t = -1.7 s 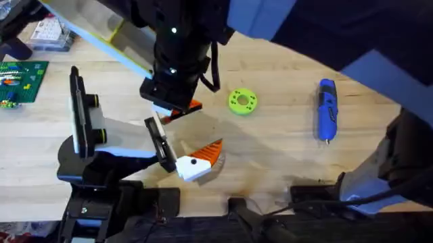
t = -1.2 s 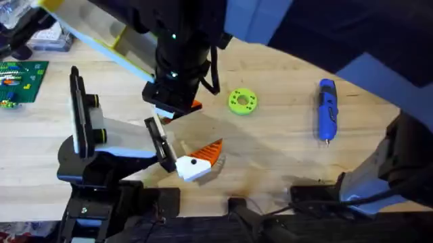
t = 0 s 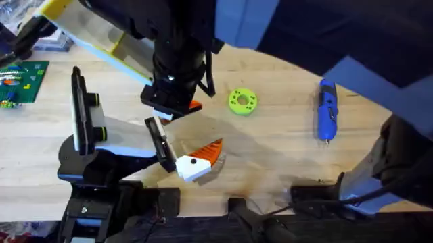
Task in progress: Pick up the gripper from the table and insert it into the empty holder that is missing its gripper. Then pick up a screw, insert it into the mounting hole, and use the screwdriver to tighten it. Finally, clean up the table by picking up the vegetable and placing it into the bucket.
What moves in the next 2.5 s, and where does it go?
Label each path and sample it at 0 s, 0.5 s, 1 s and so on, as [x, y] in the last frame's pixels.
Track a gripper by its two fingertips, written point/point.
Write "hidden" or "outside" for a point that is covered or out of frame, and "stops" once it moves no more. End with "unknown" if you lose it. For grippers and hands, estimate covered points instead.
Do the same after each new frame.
right gripper: [175, 104]/[179, 114] [175, 104]/[179, 114] [172, 98]/[179, 123] [177, 100]/[183, 126] [208, 70]/[212, 94] [207, 80]/[210, 103]

